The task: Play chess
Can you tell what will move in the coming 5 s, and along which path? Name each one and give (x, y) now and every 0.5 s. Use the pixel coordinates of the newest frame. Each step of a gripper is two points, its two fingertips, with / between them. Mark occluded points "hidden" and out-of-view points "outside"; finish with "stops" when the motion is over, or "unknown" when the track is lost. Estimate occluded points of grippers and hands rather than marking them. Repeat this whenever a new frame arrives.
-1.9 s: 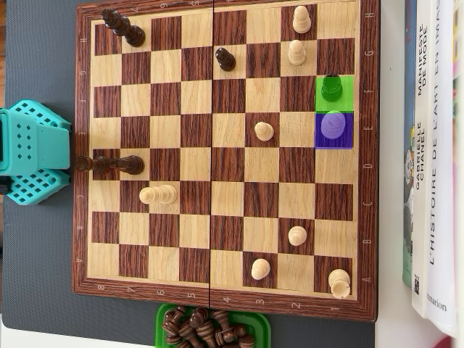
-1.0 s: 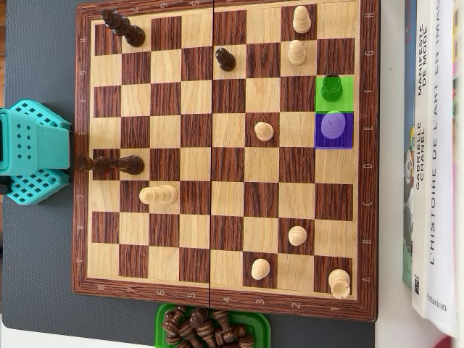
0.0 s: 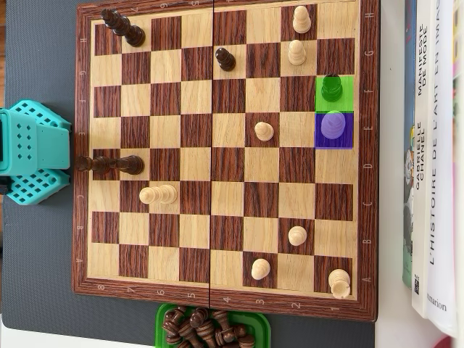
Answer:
gripper: outside outside outside outside outside (139, 97)/(140, 124) (192, 88)/(192, 112) (256, 73)/(256, 96) (295, 68)/(295, 90) (313, 68)/(313, 89) (325, 58)/(325, 79)

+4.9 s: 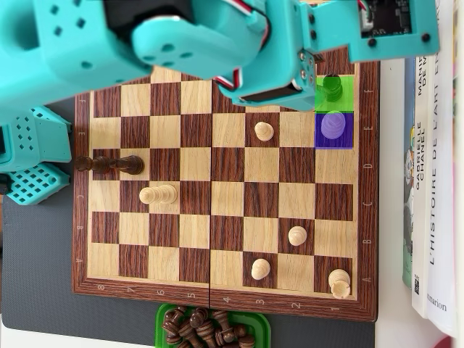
dark brown chess rook: (332, 88) (332, 88) (332, 88) (332, 88) (332, 88) (333, 86) (334, 85) (317, 72) (299, 66) hidden (170, 288)
gripper: (322, 59)/(322, 80) (333, 60)/(334, 80) (332, 68)/(332, 87) (335, 71)/(335, 90) (335, 71)/(335, 90) (335, 71)/(335, 79) (337, 69)/(337, 77) (324, 54)/(324, 63) (268, 59)/(268, 69) (214, 179)/(211, 188) (164, 296)/(159, 304)

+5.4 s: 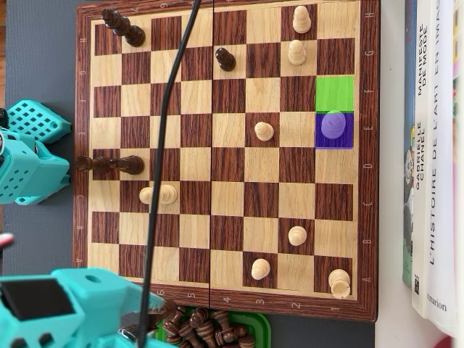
dark brown chess rook: (157, 313) (191, 330) (206, 330) (213, 323) hidden (213, 323) stops
gripper: (160, 312)/(156, 319) (199, 339)/(196, 346) (202, 337)/(199, 346) (209, 327)/(205, 339) (214, 272)/(211, 287) (235, 141)/(234, 157) (279, 115)/(278, 130) (316, 104)/(315, 118) (327, 93)/(326, 107) (335, 90)/(334, 117) (338, 97)/(337, 123)

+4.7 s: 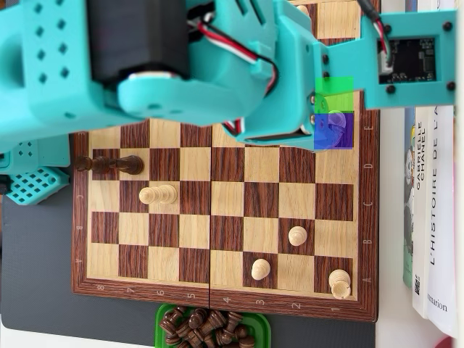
white chess king: (334, 125) (334, 125) (334, 125) (334, 125) (334, 124) (334, 123) (334, 122) (333, 85) (334, 69) (337, 80) (337, 81)
gripper: (339, 93)/(338, 119) (344, 100)/(343, 125) (343, 102)/(342, 127) (341, 105)/(340, 129) (341, 105)/(340, 121) (340, 105)/(340, 115) (344, 101)/(344, 111) (340, 51)/(341, 62) (336, 57)/(336, 68) (348, 65)/(348, 74) (348, 65)/(348, 75)

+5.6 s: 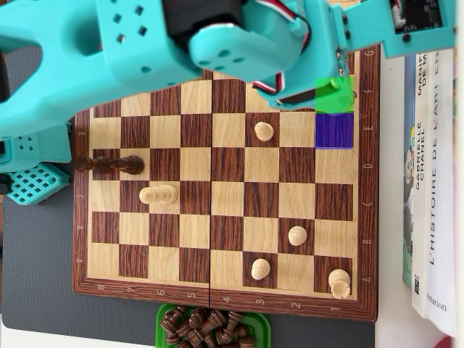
gripper: (347, 64)/(349, 86) (347, 66)/(350, 90) (348, 64)/(350, 89) (351, 54)/(354, 81) (326, 42)/(329, 72) (253, 106)/(252, 139) (164, 152)/(160, 182) (150, 163)/(146, 188) (187, 155)/(185, 183) (84, 116)/(85, 162) outside

